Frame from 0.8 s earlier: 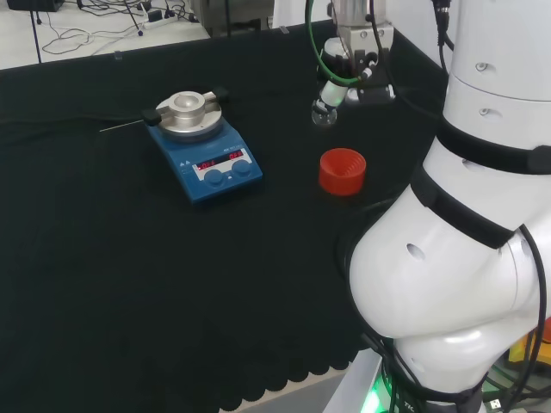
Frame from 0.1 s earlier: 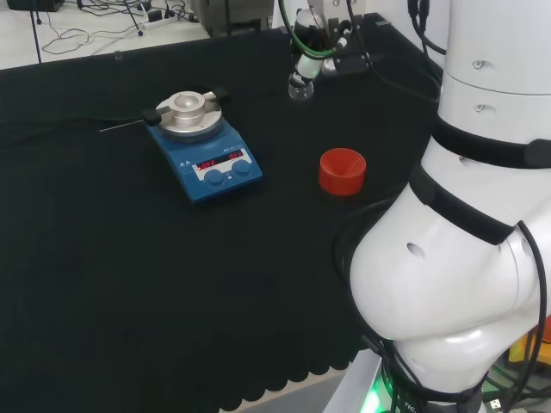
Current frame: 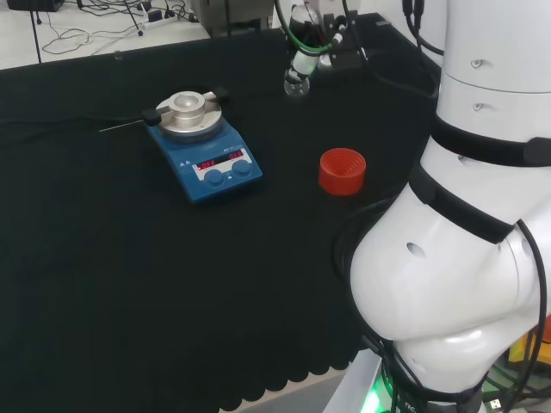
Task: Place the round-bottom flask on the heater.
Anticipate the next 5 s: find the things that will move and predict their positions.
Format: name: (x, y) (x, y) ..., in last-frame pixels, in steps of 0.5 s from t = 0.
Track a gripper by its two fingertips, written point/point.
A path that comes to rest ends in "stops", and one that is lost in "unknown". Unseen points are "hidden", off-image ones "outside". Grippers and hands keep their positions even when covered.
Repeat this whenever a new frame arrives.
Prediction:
glass round-bottom flask: (301, 70) (269, 59) (242, 61) (226, 63) (210, 64) (198, 68) (193, 72) (192, 76) (190, 80) stops
robot gripper: (297, 45)/(318, 51) (264, 34)/(285, 39) (236, 36)/(257, 40) (220, 38)/(240, 41) (204, 39)/(224, 42) (191, 44)/(212, 46) (186, 49)/(207, 52) (185, 53)/(206, 56) (184, 58)/(205, 61) stops

